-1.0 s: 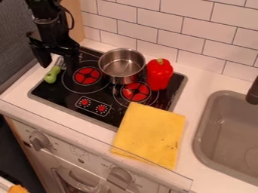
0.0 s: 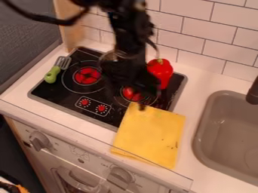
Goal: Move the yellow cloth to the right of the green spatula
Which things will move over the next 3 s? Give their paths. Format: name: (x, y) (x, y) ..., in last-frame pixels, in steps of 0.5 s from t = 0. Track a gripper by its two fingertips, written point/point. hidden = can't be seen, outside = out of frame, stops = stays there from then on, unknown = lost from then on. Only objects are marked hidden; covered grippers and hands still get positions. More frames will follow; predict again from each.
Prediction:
yellow cloth: (150, 135) (150, 135) (152, 136) (150, 132) (141, 114) (102, 101) (79, 96)
steel pot: (122, 66) (122, 66) (122, 66) (122, 66) (122, 66) (120, 62) (119, 61)
black robot gripper: (112, 100)/(141, 110) (125, 114)/(154, 125) (131, 117)/(159, 129) (131, 112)/(158, 125) (126, 93)/(151, 105) (86, 82)/(110, 92) (66, 80)/(89, 87)

